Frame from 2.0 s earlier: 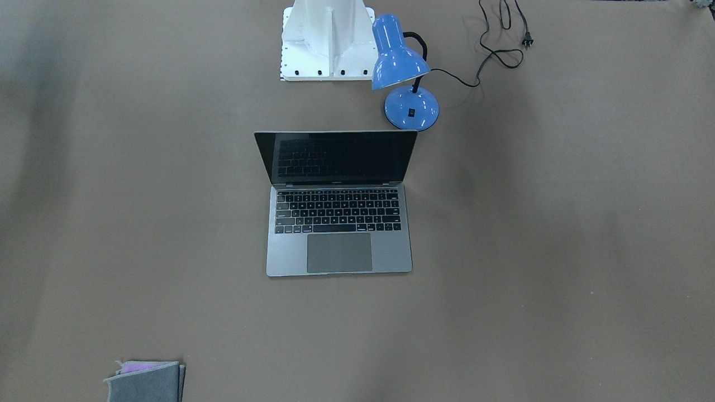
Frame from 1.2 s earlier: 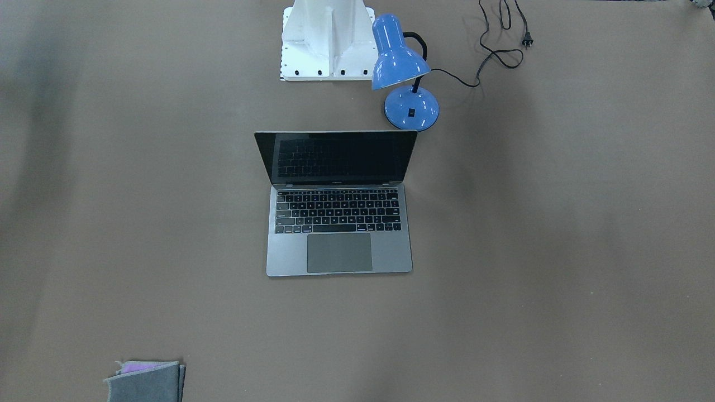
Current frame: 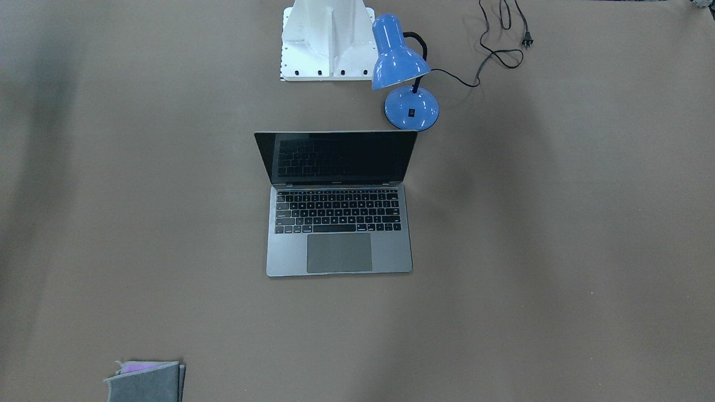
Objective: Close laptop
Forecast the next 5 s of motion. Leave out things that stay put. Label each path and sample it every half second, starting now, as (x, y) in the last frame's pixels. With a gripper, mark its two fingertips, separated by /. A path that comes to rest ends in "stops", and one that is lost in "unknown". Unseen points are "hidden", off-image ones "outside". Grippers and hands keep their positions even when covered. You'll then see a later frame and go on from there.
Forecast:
robot's left gripper: outside outside outside (713, 172)/(663, 149) (612, 154)/(571, 135) (555, 130)/(518, 113) (521, 120)/(495, 108) (465, 112)/(465, 112) (444, 126)/(444, 126) (430, 121)/(430, 121) (406, 110)/(406, 110)
robot's right gripper: outside outside outside (26, 127)/outside (105, 109)/(64, 121) (157, 96)/(116, 102) (192, 84)/(160, 88) (214, 75)/(213, 75) (248, 70)/(248, 70) (259, 76)/(259, 76) (255, 92)/(255, 92)

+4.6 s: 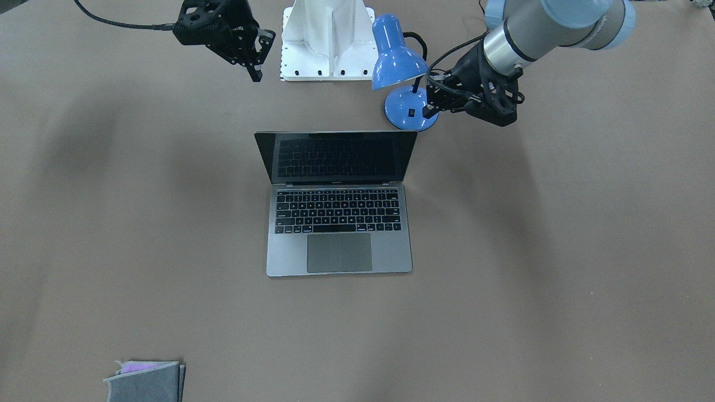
grey laptop: (337, 203) (337, 203) (337, 203) (337, 203) (337, 203) (337, 205) (337, 210) (338, 216) (338, 223) stops
robot's left gripper: (421, 117)/(421, 117) (403, 110)/(403, 110) (398, 116)/(398, 116) (395, 120)/(395, 120) (394, 122)/(394, 122) (395, 126)/(395, 126) (394, 139)/(394, 139) (399, 159)/(399, 159) (397, 179)/(397, 179) (394, 198)/(394, 198) (393, 219)/(393, 219)
robot's right gripper: (257, 80)/(257, 80) (258, 98)/(258, 98) (265, 112)/(265, 112) (268, 120)/(268, 120) (269, 125)/(269, 125) (269, 135)/(269, 135) (271, 147)/(271, 147) (268, 167)/(268, 167) (271, 188)/(271, 188) (277, 208)/(277, 208) (278, 220)/(278, 220)

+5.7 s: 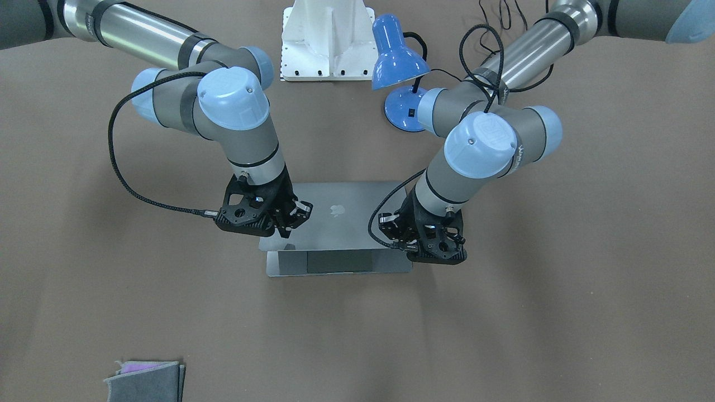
robot's left gripper: (394, 246)/(394, 246) (402, 260)/(402, 260) (405, 269)/(405, 269) (400, 265)/(400, 265) (398, 266)/(398, 266) (427, 256)/(422, 255) (532, 216)/(485, 205) (672, 189)/(620, 174) outside/(711, 136) outside outside
robot's right gripper: (285, 234)/(285, 234) (293, 258)/(293, 258) (294, 270)/(294, 270) (293, 270)/(293, 270) (290, 276)/(290, 276) (236, 279)/(235, 279) (130, 268)/(95, 271) outside outside outside outside

